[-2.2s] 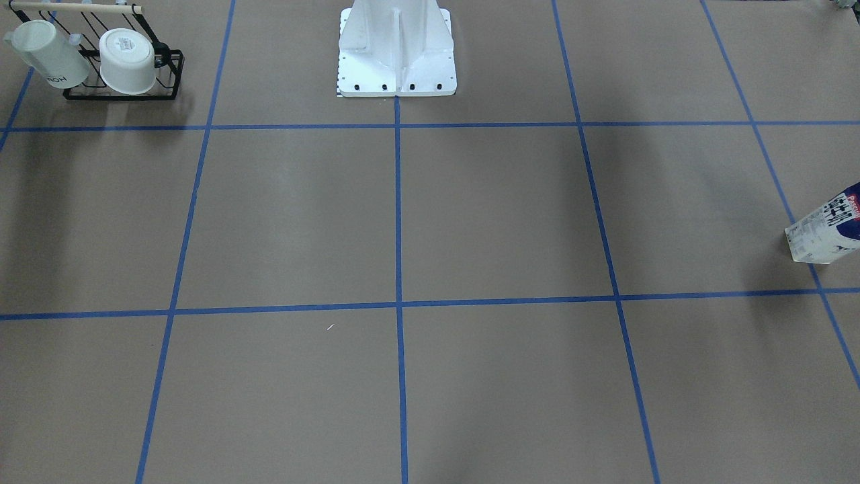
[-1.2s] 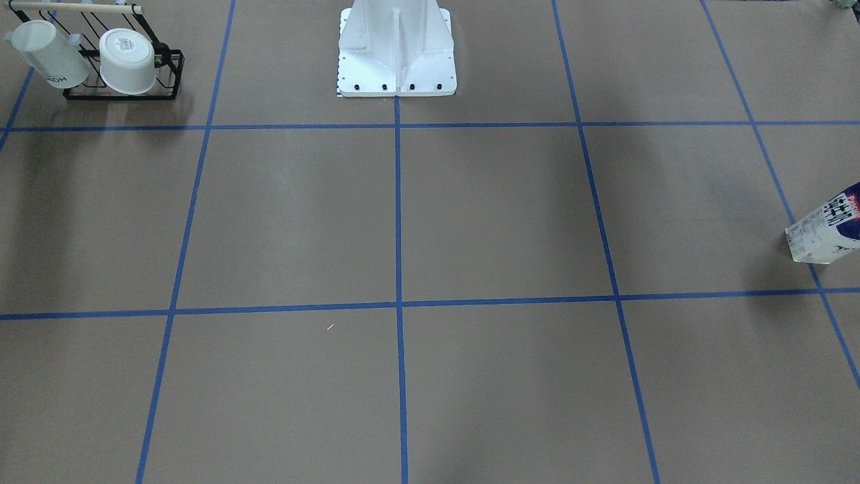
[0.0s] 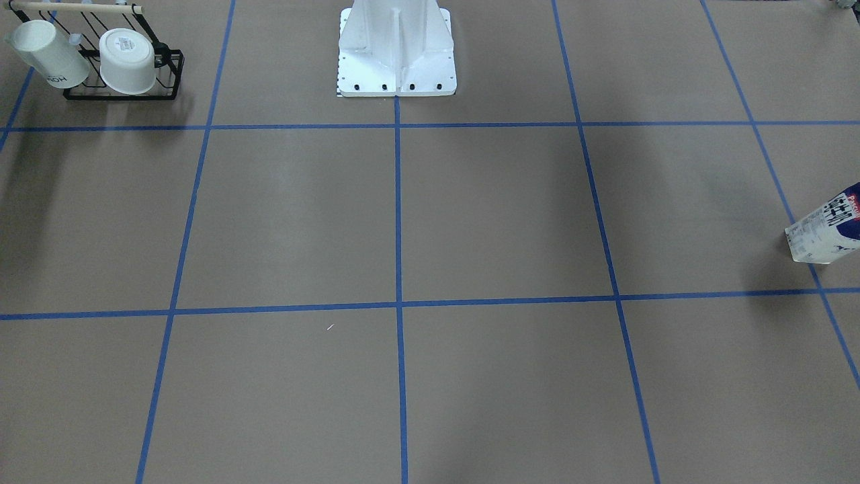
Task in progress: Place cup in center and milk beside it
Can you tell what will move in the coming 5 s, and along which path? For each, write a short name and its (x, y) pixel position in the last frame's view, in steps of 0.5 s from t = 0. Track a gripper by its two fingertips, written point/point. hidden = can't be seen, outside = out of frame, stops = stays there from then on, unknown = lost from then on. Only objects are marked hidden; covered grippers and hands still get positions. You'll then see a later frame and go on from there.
white mug: hidden hidden hidden hidden hidden hidden (106, 262) (239, 240) (348, 221) (372, 211) (396, 202)
left gripper: outside outside outside outside outside outside outside outside (364, 208)/(375, 205) (388, 199)/(399, 197) (413, 190)/(423, 190)

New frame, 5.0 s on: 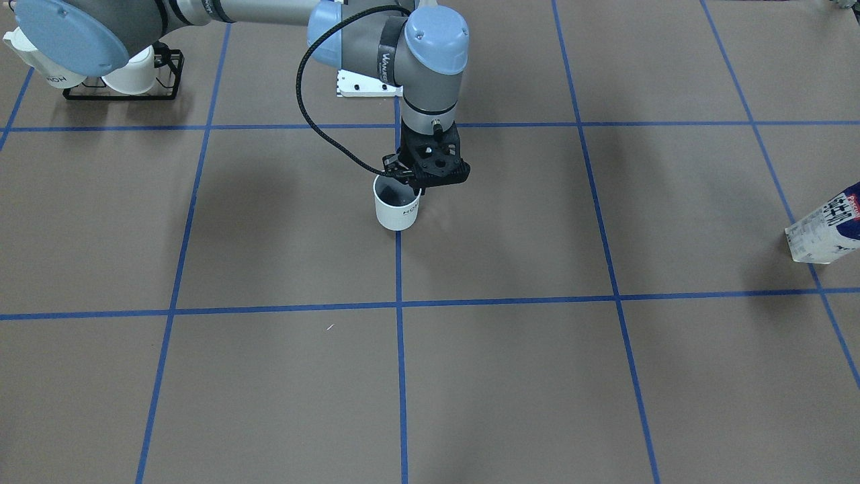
left gripper: (413, 190)/(423, 190) (388, 206)/(422, 200) (364, 222)/(420, 211) (261, 272)/(336, 254) outside outside outside outside outside outside outside

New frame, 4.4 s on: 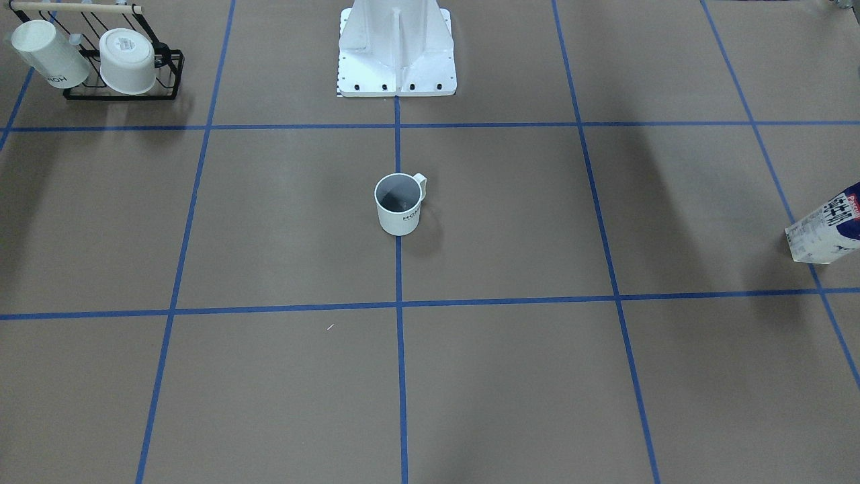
blue and white milk carton: (833, 227) (833, 227) (833, 228) (832, 229) (826, 224) (818, 215) (697, 213) (575, 211) (504, 207) (481, 200) (459, 194)
right gripper: outside outside outside outside outside outside outside (508, 190)/(552, 187) (494, 188)/(540, 186) (467, 185)/(515, 184) (440, 182)/(489, 182)

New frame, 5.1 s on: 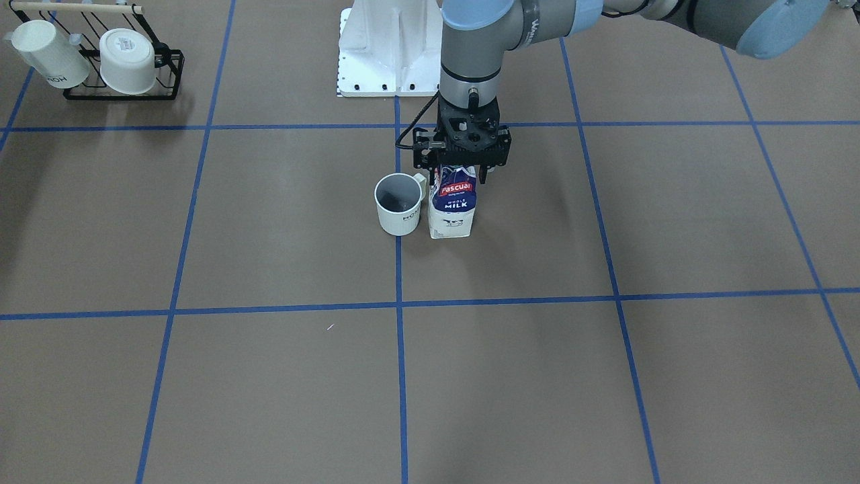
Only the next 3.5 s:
right gripper: (433, 182)/(482, 182) (571, 182)/(631, 186) (710, 182)/(780, 191) (779, 182)/(855, 194) outside outside outside outside

